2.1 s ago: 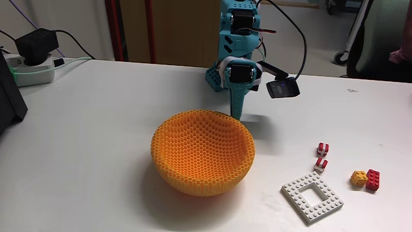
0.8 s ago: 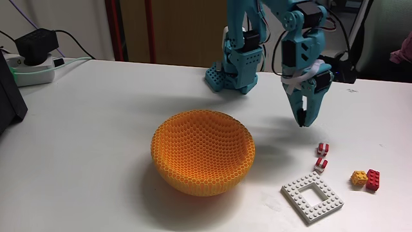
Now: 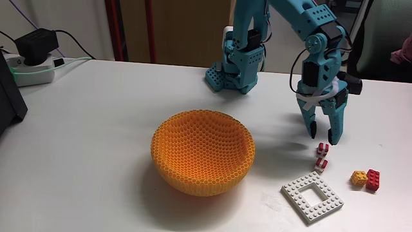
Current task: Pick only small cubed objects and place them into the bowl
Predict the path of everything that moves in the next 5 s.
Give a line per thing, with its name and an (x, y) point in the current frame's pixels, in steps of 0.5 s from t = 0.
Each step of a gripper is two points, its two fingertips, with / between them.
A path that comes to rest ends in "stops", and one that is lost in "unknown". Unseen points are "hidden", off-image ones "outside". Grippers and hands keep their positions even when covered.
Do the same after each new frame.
red and white striped cube: (323, 150) (322, 150) (319, 143) (294, 122) (217, 137) (207, 162) (204, 161) stops
red and white striped cube: (321, 165) (321, 165) (321, 165) (321, 165) (321, 165) (321, 165) (321, 165) (321, 165) (320, 165) (320, 165) (293, 154)
teal robot gripper: (313, 139)/(333, 145) (312, 146)/(332, 153) (314, 144)/(325, 148) (289, 123)/(298, 127) (219, 131)/(220, 136) (230, 127)/(237, 133) (296, 141)/(311, 151) (311, 152)/(331, 162) (312, 159)/(329, 168) (312, 166)/(326, 173) (285, 156)/(296, 161)

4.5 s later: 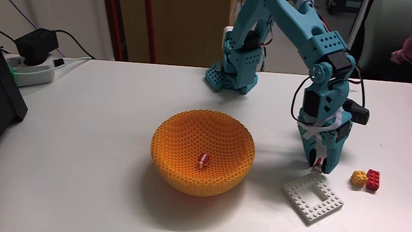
red and white striped cube: (320, 165) (293, 154) (266, 143) (203, 138) (196, 157) stops
teal robot gripper: (312, 166)/(326, 173) (285, 156)/(296, 161) (258, 145)/(266, 149) (195, 138)/(199, 142) (210, 132)/(218, 139) (323, 132)/(342, 139) (335, 146)/(353, 155) (347, 159)/(363, 170) (352, 168)/(366, 180) (353, 174)/(365, 186) (353, 174)/(364, 184)

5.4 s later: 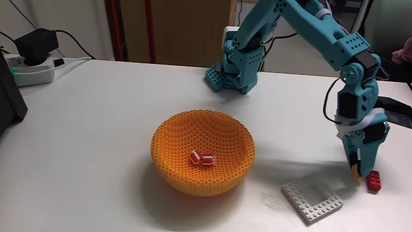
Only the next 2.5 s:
yellow cube brick: (358, 171) (313, 148) (243, 158) (201, 165) stops
teal robot gripper: (353, 168)/(363, 177) (310, 147)/(317, 152) (246, 150)/(245, 156) (212, 145)/(208, 151) (225, 130)/(224, 133) (235, 117)/(237, 119)

